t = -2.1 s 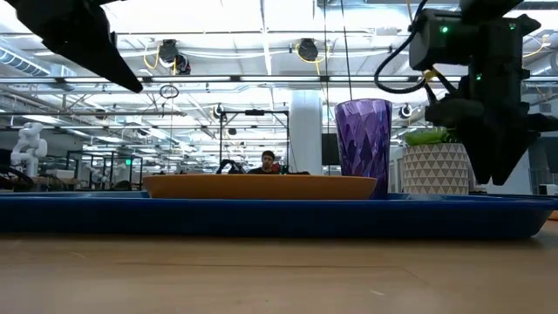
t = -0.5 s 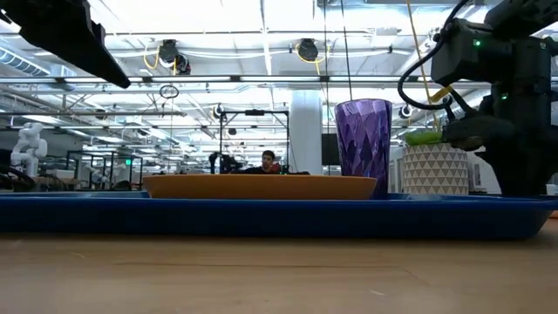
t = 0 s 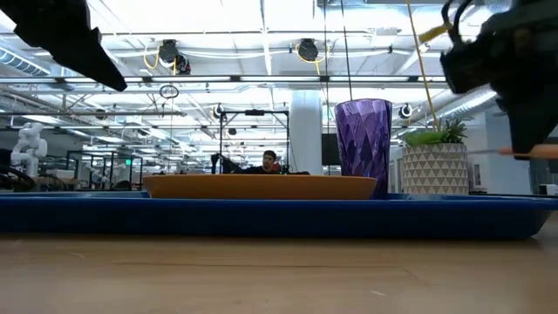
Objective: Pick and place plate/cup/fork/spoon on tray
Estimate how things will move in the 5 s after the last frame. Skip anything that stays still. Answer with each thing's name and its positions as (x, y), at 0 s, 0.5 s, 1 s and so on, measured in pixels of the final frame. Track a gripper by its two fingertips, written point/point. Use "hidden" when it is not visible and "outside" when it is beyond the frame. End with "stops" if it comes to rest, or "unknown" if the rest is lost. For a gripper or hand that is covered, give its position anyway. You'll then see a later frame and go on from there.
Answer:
orange-handled fork: (527, 152) (396, 84) (280, 31) (222, 10) (222, 8) (233, 14) (231, 10) (231, 11) (228, 14) (222, 17) (171, 12)
robot's left gripper: (127, 88)/(124, 83) (141, 91)/(142, 87) (170, 60)/(169, 54) (189, 26)/(186, 12) (203, 10)/outside (212, 17)/(220, 3) (229, 31)/(239, 28) (230, 38)/(241, 35) (232, 39)/(236, 38) (230, 42)/(233, 42) (186, 40)/(186, 36)
robot's right gripper: (523, 153)/(524, 155) (367, 36)/(367, 41) (252, 9)/(252, 14) outside outside outside outside outside outside outside outside/(241, 6)

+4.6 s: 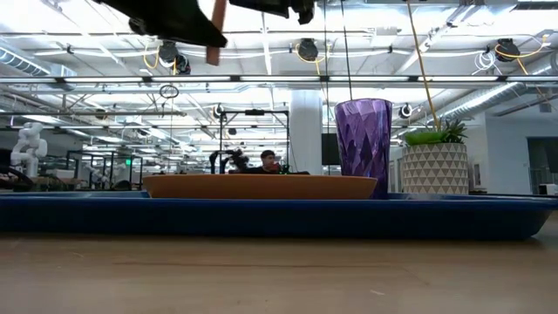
orange-handled fork: (218, 17) (160, 11) (136, 43) (117, 74) (113, 81) (112, 82) (93, 119) (74, 156) (63, 172) (69, 171) (80, 169)
robot's left gripper: (224, 42)/(227, 42) (175, 35)/(174, 29) (141, 51)/(139, 41) (106, 87)/(105, 77) (110, 91)/(109, 82) (102, 87)/(102, 76) (81, 144)/(84, 132) (48, 184)/(56, 172) (40, 180)/(51, 167) (43, 172)/(57, 159) (62, 167)/(72, 157)
robot's right gripper: outside outside/(243, 2) outside outside outside/(253, 6) outside/(253, 5) (245, 4)/(254, 12) (245, 4)/(254, 12) (245, 4)/(254, 12) (245, 1)/(254, 8) outside/(253, 4)

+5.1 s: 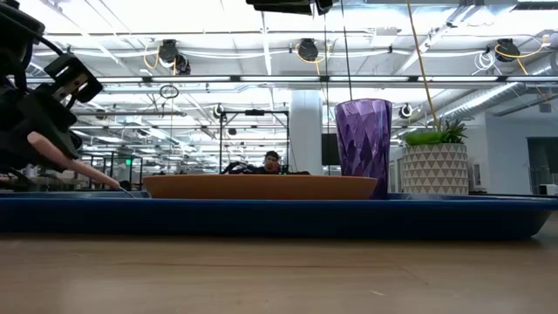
orange-handled fork: (81, 167) (85, 180) (71, 175) (75, 174) (78, 172) (88, 173) (83, 176) (85, 183) (77, 184) (85, 184) (107, 176)
robot's left gripper: (61, 168)/(71, 158) (66, 185)/(74, 177) (55, 180)/(68, 167) (44, 170)/(58, 156) (36, 179)/(51, 164) (84, 172)/(97, 151) (67, 189)/(83, 169) (75, 197)/(85, 178) (55, 197)/(61, 177) (67, 199)/(78, 182) (92, 183)/(90, 168)
robot's right gripper: outside/(254, 5) (247, 8)/(255, 14) (248, 11)/(255, 15) (247, 11)/(255, 15) (248, 11)/(255, 15) (248, 13)/(256, 17) (248, 15)/(256, 19) (248, 15)/(256, 20) (248, 16)/(256, 20) stops

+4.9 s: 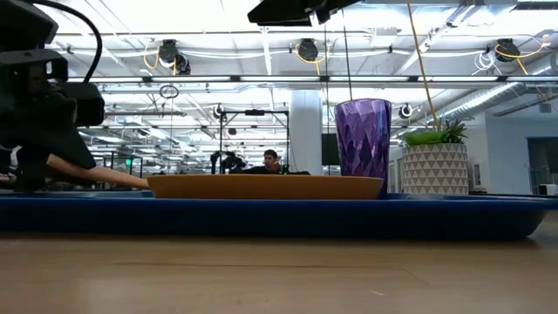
orange plate: (265, 188) (286, 188) (290, 188) (286, 188) stops
robot's left gripper: (93, 181)/(93, 165) (94, 187)/(86, 177) (105, 186)/(100, 177) (108, 193)/(103, 174) (159, 106)/(156, 103) (157, 104)/(158, 103) (156, 103)/(159, 104) (165, 110)/(162, 113) (156, 158)/(141, 169) (164, 142)/(163, 137) (141, 177)/(142, 176)
robot's right gripper: (248, 17)/(256, 22) (249, 26)/(258, 30) (249, 26)/(258, 31) (250, 30)/(259, 35) (260, 57)/(265, 58) (239, 119)/(243, 116) (228, 135)/(233, 134) (219, 143)/(225, 141) (231, 142)/(237, 139) (254, 138)/(260, 136) (275, 137)/(279, 134)

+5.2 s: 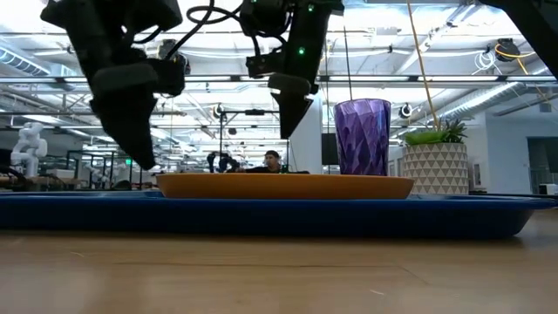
orange plate: (285, 188) (285, 188) (285, 189) (285, 189) (278, 189) (259, 188) stops
purple faceted cup: (363, 154) (363, 154) (362, 154) (362, 154) (358, 154) (350, 154) (351, 154) (359, 154) (364, 154) stops
blue tray: (262, 215) (262, 215) (261, 215) (260, 215) (253, 214) (235, 214) stops
robot's left gripper: (150, 171)/(153, 168) (137, 184)/(141, 183) (143, 197)/(152, 196) (142, 206)/(150, 208) (138, 210)/(146, 213) (118, 204)/(127, 208) (126, 200)/(134, 202) (126, 201)/(130, 202) (124, 201)/(129, 202) (112, 201)/(118, 202) (103, 201)/(111, 202)
robot's right gripper: (284, 140)/(288, 137) (293, 142)/(297, 138) (296, 142)/(299, 139) (296, 142)/(300, 139) (296, 142)/(299, 139) (295, 142)/(298, 139) (292, 142)/(295, 138) (310, 162)/(312, 157) (284, 112)/(289, 112) (265, 52)/(272, 56) (263, 51)/(269, 53)

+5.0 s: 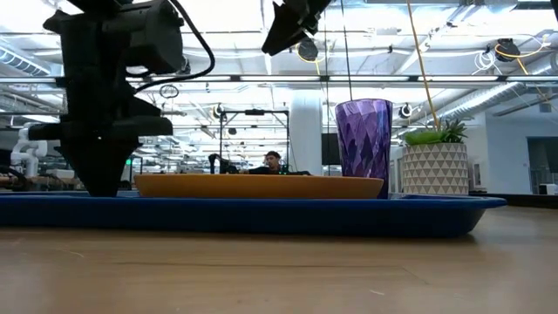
orange-handled fork: hidden (98, 198) (98, 198) (98, 198) (98, 198) (98, 198) (98, 198) (98, 198) (95, 198) (87, 198) (84, 198)
robot's left gripper: (103, 201)/(111, 202) (101, 180)/(110, 180) (113, 176)/(121, 177) (132, 174)/(141, 176) (134, 173)/(157, 179) (151, 174)/(166, 177) (147, 194)/(156, 196) (150, 194)/(159, 195) (147, 195)/(149, 195) (138, 195)/(139, 195) (133, 200)/(137, 200)
robot's right gripper: (263, 51)/(269, 53) (271, 58)/(275, 60) (273, 60)/(277, 61) (273, 60)/(277, 62) (276, 77)/(279, 78) (274, 77)/(278, 77) (274, 76)/(278, 77) (269, 72)/(273, 73) stops

